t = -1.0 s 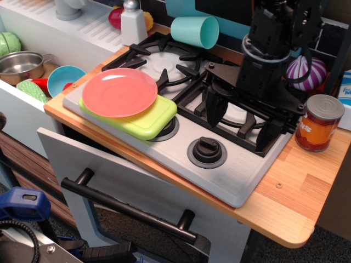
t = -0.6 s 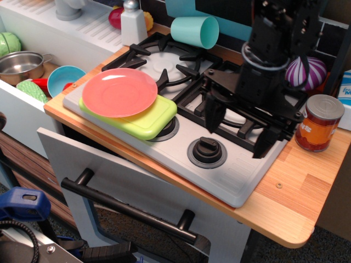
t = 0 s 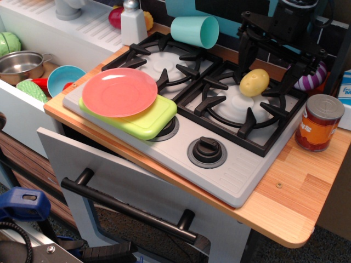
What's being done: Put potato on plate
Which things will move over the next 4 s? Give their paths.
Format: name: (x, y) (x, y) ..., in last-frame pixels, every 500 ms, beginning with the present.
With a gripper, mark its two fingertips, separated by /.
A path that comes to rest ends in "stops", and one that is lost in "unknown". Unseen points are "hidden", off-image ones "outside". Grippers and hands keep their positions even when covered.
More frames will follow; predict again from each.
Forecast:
yellow potato: (254, 83) (254, 83) (254, 83) (254, 83) (253, 83) (240, 79) (202, 46) (132, 62) (116, 84)
black robot gripper: (240, 75)/(281, 96) (235, 62)/(269, 83) (231, 67)/(264, 87) (237, 84)/(266, 101) (238, 85)/(262, 96) (226, 78)/(249, 93) (188, 44)/(212, 60) (118, 61)/(142, 77) (101, 83)/(126, 99)

